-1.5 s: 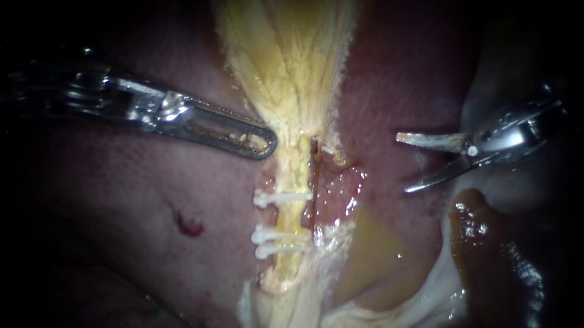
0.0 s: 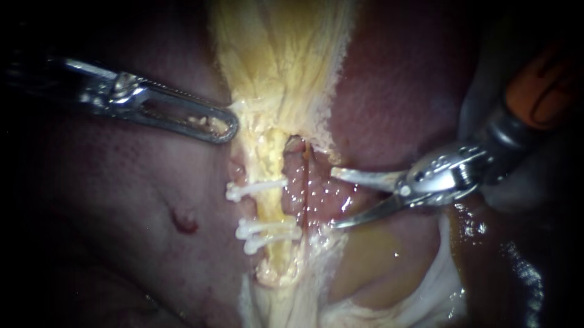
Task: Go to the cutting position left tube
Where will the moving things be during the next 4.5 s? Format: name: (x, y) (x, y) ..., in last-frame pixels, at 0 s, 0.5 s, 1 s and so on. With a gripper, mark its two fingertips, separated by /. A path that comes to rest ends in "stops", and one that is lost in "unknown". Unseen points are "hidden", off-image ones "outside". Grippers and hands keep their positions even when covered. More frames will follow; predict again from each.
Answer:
yellow tube with white clips: (269, 205) (270, 205) (270, 205) (270, 205) (268, 205) (265, 205) (257, 205) stops
right gripper: (331, 171)/(332, 227) (287, 196)/(288, 246) (266, 191)/(267, 241) (266, 191)/(266, 241) (251, 196)/(256, 243) (237, 200)/(245, 246) (211, 202)/(220, 245) (202, 203)/(210, 246) (200, 201)/(211, 245) (199, 199)/(214, 243)

